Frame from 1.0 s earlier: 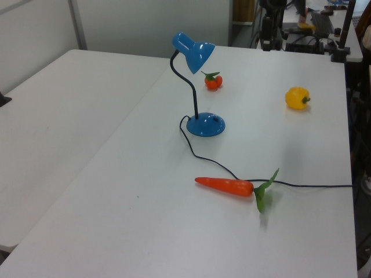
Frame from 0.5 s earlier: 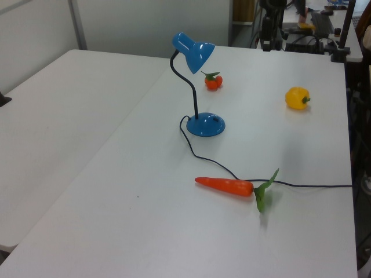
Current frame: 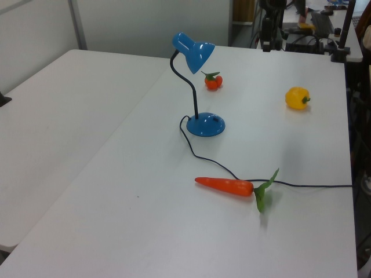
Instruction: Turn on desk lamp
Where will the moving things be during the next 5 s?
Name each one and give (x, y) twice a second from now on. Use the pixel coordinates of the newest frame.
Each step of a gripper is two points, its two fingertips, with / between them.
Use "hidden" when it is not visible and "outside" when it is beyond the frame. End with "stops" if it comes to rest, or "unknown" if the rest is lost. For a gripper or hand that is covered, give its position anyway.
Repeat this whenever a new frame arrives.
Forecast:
gripper: (273, 38)/(267, 51) (271, 43)/(268, 52) (270, 49)/(270, 49) (267, 56)/(267, 56) (253, 81)/(253, 81) (248, 103)/(248, 103) (233, 114)/(233, 114) (220, 114)/(220, 114) (215, 116)/(215, 116) stops

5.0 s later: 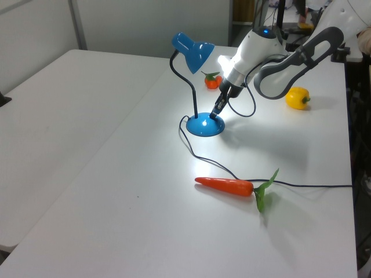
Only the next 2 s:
gripper: (212, 117)/(212, 117) (221, 114)/(221, 114) (247, 96)/(247, 96) (262, 63)/(262, 63) (264, 50)/(263, 53)

